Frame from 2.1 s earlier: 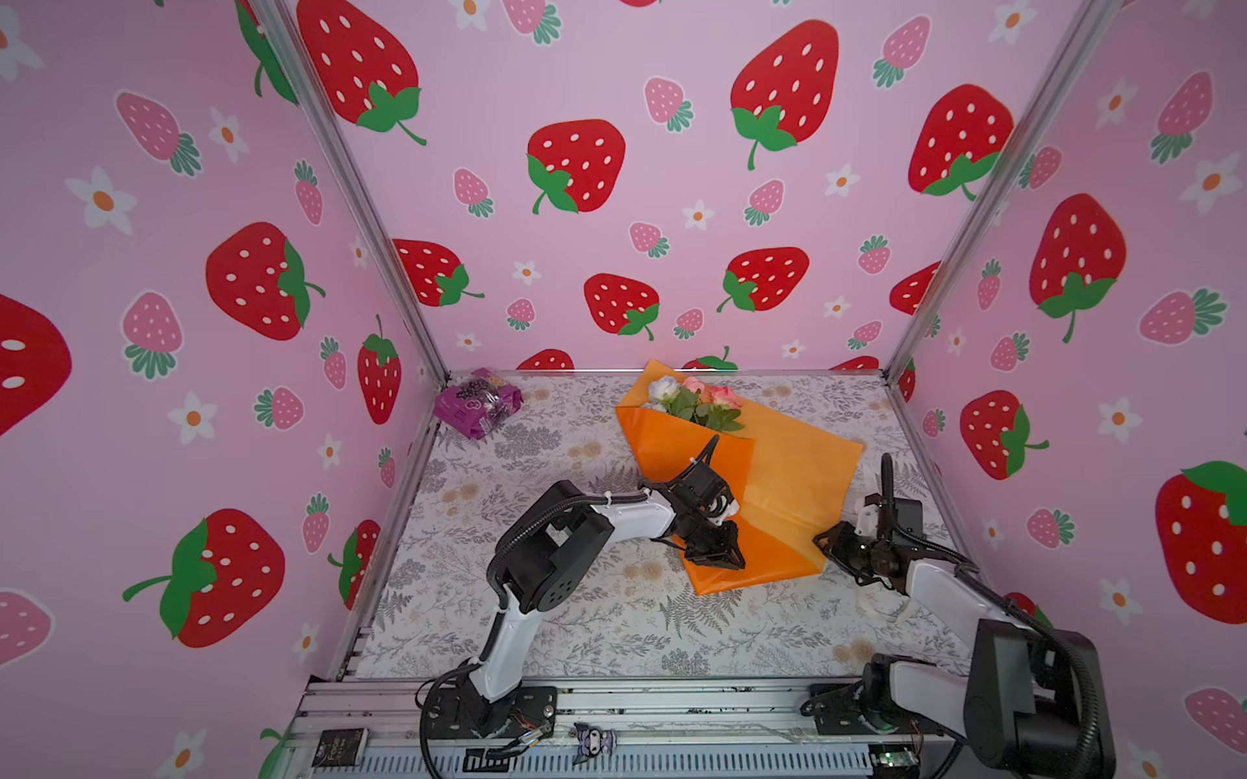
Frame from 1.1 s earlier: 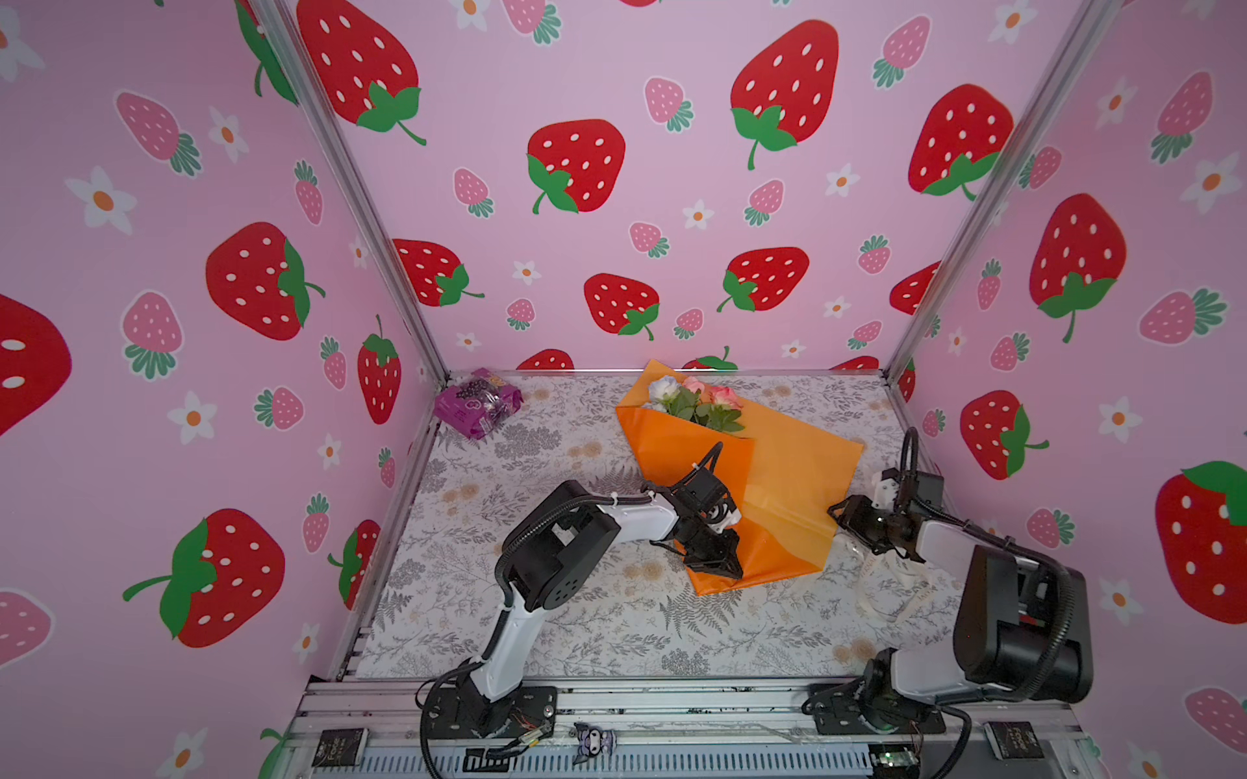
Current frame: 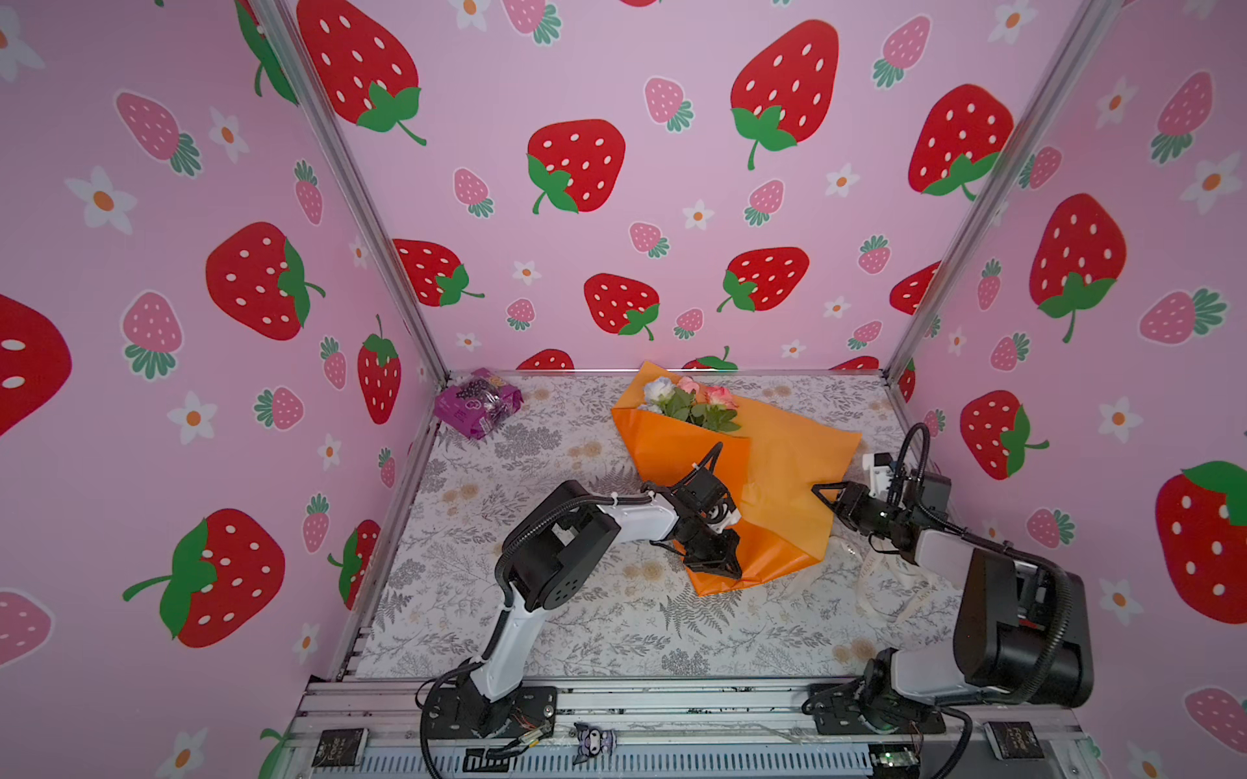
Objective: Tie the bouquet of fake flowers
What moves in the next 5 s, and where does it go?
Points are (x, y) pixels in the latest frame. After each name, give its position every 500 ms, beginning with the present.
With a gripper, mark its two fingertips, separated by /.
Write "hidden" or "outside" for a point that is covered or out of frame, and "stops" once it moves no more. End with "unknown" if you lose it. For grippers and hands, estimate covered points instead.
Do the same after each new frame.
flower bouquet in orange wrapping paper: (735, 469) (735, 469) (735, 469) (733, 468) (723, 464) (710, 459) (697, 467) stops
left gripper: (742, 575)/(736, 578) (743, 575)/(737, 578) (747, 575)/(741, 579) (756, 575)/(750, 581) (754, 576)/(748, 582) (730, 553)/(724, 560) (673, 522)/(664, 534) (653, 495)/(639, 511) (661, 485)/(647, 503) (670, 485)/(657, 502) (671, 492)/(663, 499)
right gripper: (813, 485)/(818, 495) (811, 483)/(817, 491) (813, 481)/(818, 490) (808, 477)/(814, 487) (787, 467)/(793, 475) (753, 459)/(759, 467) (707, 469)/(713, 479) (673, 489)/(681, 499) (667, 499)/(675, 508) (664, 505)/(672, 514) (708, 497)/(714, 506)

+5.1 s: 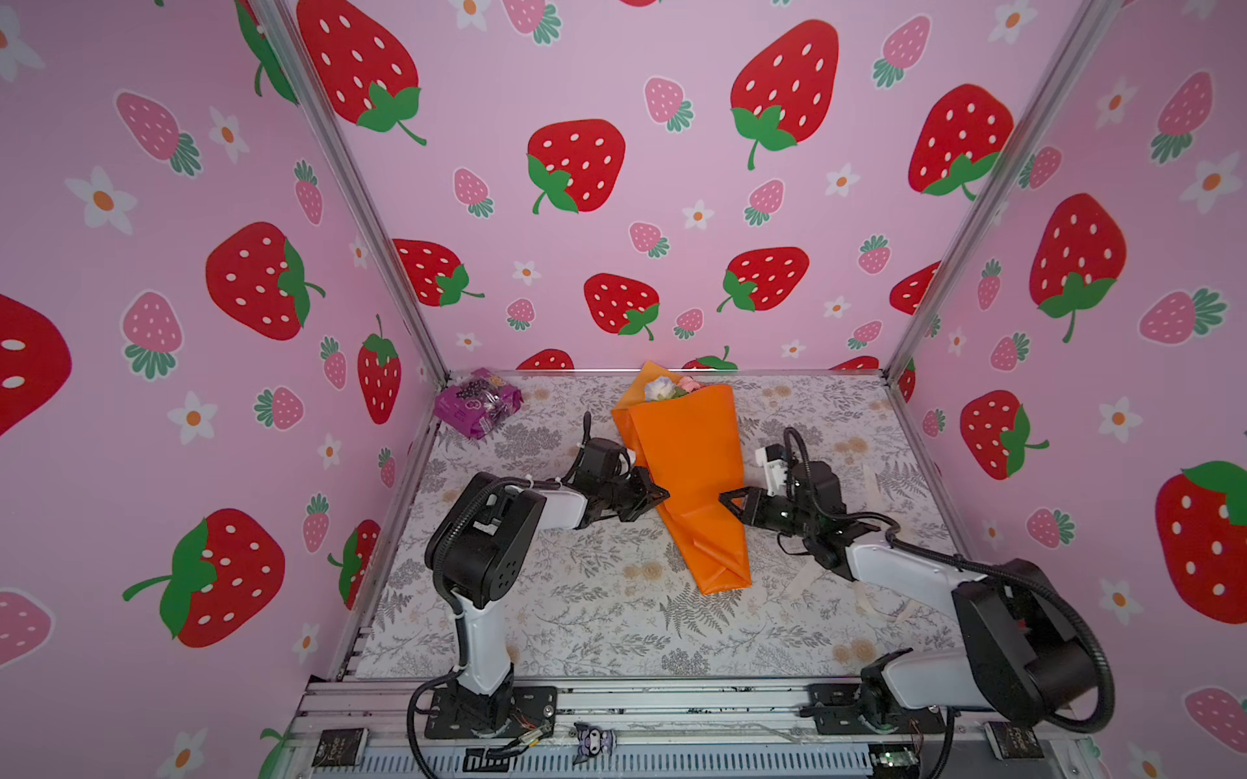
right gripper: (719, 495)/(725, 504) (719, 535)/(725, 543) (726, 563)/(734, 571) (732, 499)/(738, 507) (738, 501)/(744, 508) (730, 543)/(736, 549) (731, 510)/(737, 517) (729, 483)/(736, 491) (731, 476)/(738, 483) (732, 486)/(738, 493) (734, 496)/(740, 502)

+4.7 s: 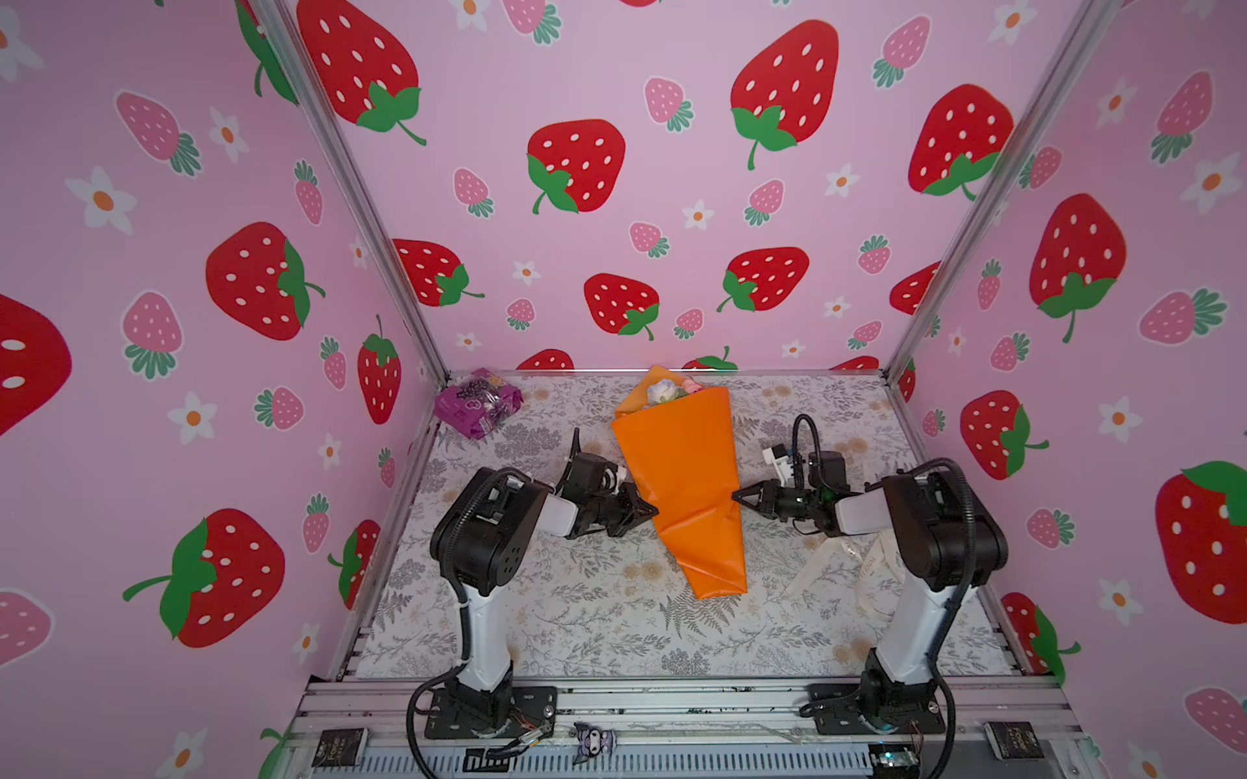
flower bouquet in orange wrapping paper: (686, 471) (689, 473) (691, 475) (693, 477) (694, 477) (694, 477) (694, 477) (694, 475) (694, 471) (694, 446) (692, 432)
left gripper: (659, 510)/(655, 516) (660, 508)/(657, 514) (661, 509)/(657, 515) (661, 510)/(657, 516) (664, 509)/(658, 516) (664, 510)/(654, 525) (678, 530)/(662, 546) (679, 531)/(667, 543) (676, 526)/(670, 534) (674, 495)/(668, 501) (676, 481)/(670, 487)
right gripper: (731, 495)/(736, 501) (736, 496)/(742, 502) (735, 506)/(740, 513) (738, 513)/(744, 520) (707, 513)/(713, 520) (685, 556)/(693, 564) (682, 564)/(690, 573) (698, 537)/(706, 546) (719, 504)/(727, 512) (715, 481)/(723, 489) (715, 465)/(723, 473)

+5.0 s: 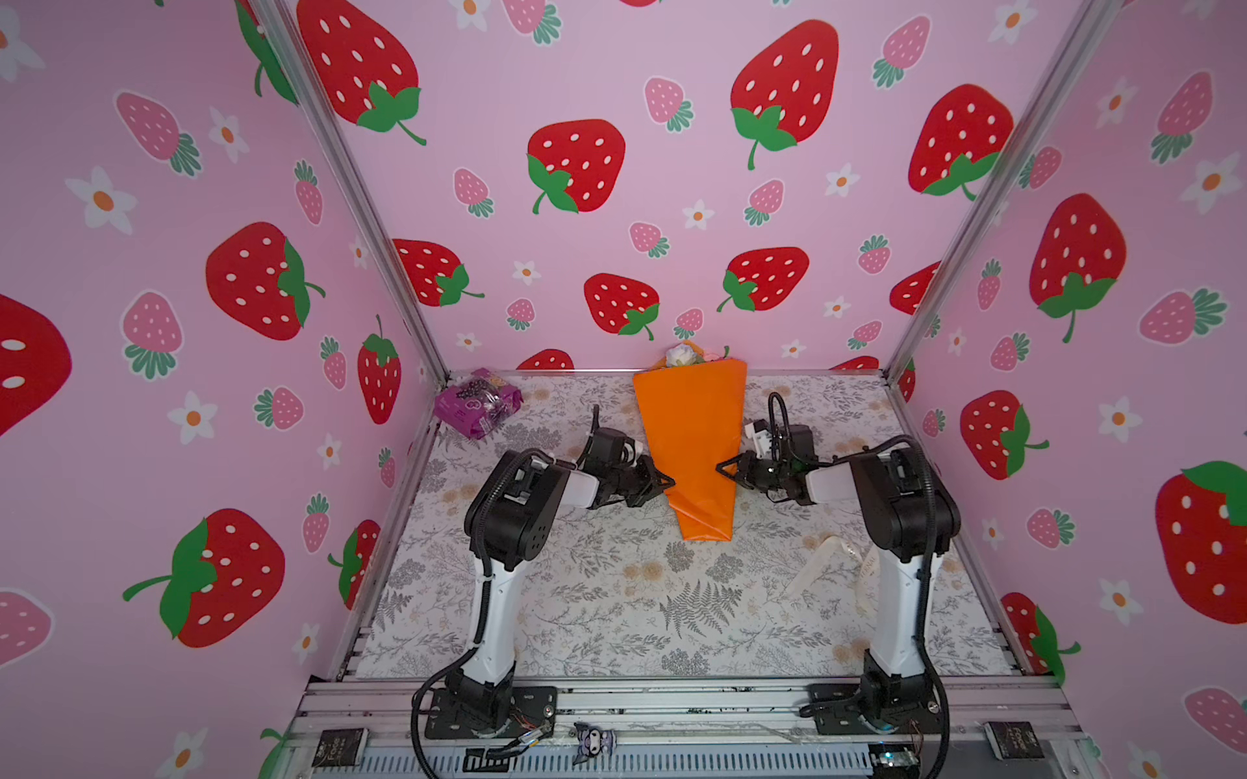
cream ribbon: (861, 571) (861, 571) (861, 571) (861, 571) (836, 572) (805, 575) (775, 577) (753, 581) (730, 584) (715, 585) (709, 582)
left gripper: (676, 481)/(670, 487) (670, 479)/(659, 495) (653, 504)/(639, 518) (645, 506)/(634, 521) (657, 520)/(648, 533) (674, 537)/(666, 548) (679, 550)/(671, 559) (636, 543)/(628, 561) (593, 536)/(585, 564) (562, 533)/(557, 566) (549, 538)/(551, 569)
right gripper: (715, 465)/(723, 473) (738, 465)/(750, 475) (813, 524)/(816, 543) (806, 534)/(802, 555) (767, 527)/(765, 547) (720, 517)/(723, 534) (690, 508)/(697, 524) (731, 507)/(735, 523) (772, 507)/(772, 522) (801, 494)/(799, 510) (813, 464)/(811, 481)

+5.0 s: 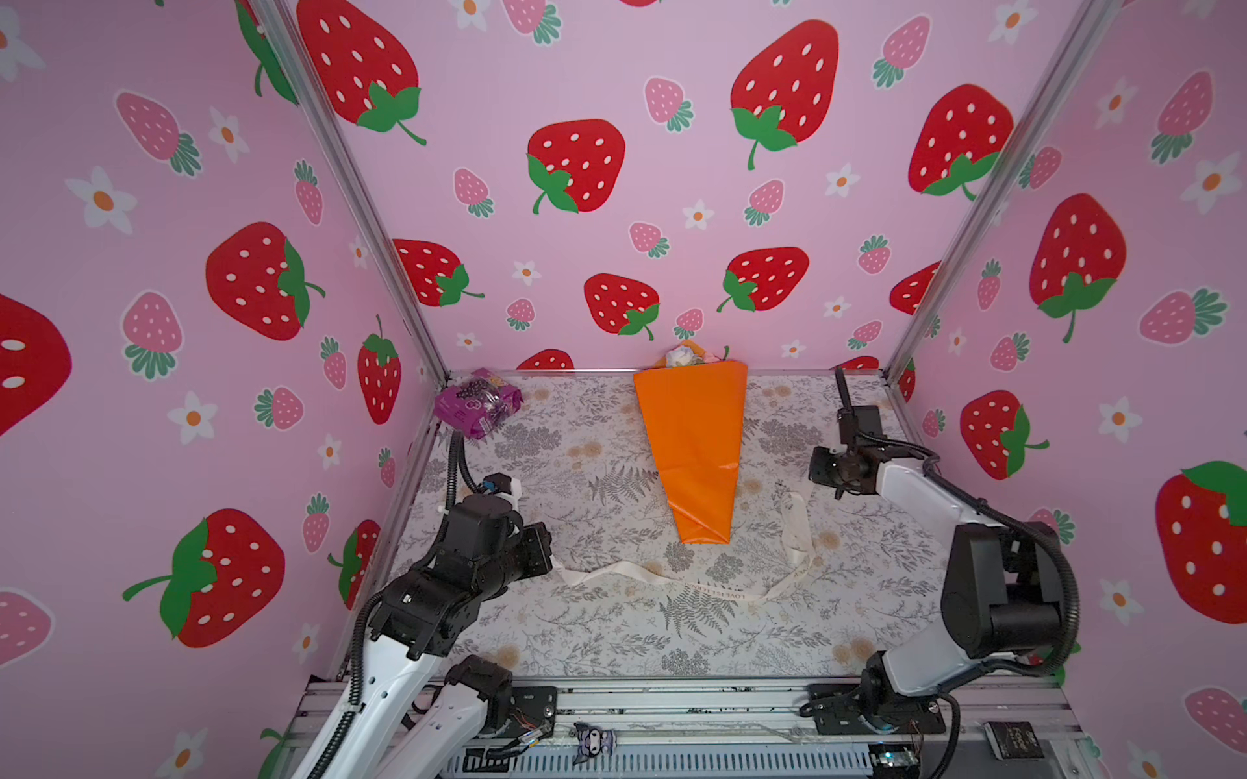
cream ribbon: (709, 582) (709, 582) (709, 582) (705, 580) (715, 559) (705, 530) (698, 536) (688, 543) stops
left gripper: (549, 538)/(551, 569) (549, 538)/(551, 569) (553, 536)/(553, 567) (538, 532)/(542, 561) (476, 511)/(469, 530) (440, 486)/(426, 507) (424, 484)/(408, 510) (416, 466)/(397, 493) (464, 454)/(443, 478) (543, 446)/(518, 467) (622, 438)/(592, 456)
right gripper: (813, 464)/(811, 481) (772, 514)/(774, 534) (768, 526)/(776, 549) (807, 481)/(805, 502) (924, 439)/(930, 454) (948, 458)/(956, 472) (940, 472)/(947, 485) (914, 473)/(922, 488) (864, 468)/(876, 484) (812, 461)/(829, 478) (760, 454)/(781, 471)

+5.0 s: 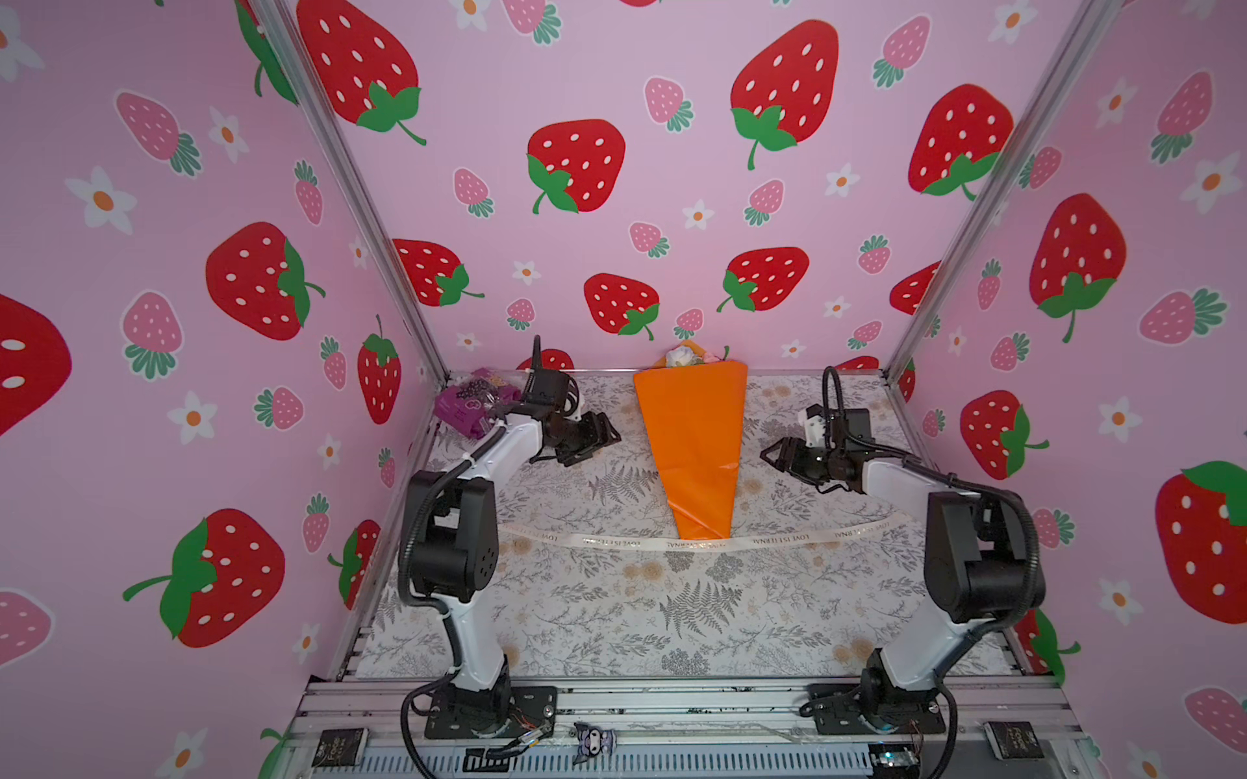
flower bouquet in orange wrapping paper: (694, 434) (694, 434) (694, 434) (692, 432) (695, 432) (697, 456) (694, 514) (692, 523) (692, 514) (694, 507) (696, 502)
left gripper: (622, 438)/(592, 456) (655, 427)/(632, 448) (673, 417)/(653, 433) (674, 418)/(660, 427) (672, 413)/(663, 421) (671, 434)/(663, 442) (669, 491)/(661, 499) (668, 504)/(661, 512) (668, 494)/(661, 502) (669, 486)/(661, 494) (670, 479)/(662, 487)
right gripper: (760, 454)/(781, 471) (731, 432)/(752, 450) (716, 415)/(737, 430) (713, 410)/(727, 421) (715, 412)/(722, 420) (717, 433)/(724, 441) (715, 489)/(723, 497) (714, 502)/(721, 510) (713, 494)/(721, 502) (714, 486)/(722, 494) (715, 479)/(723, 487)

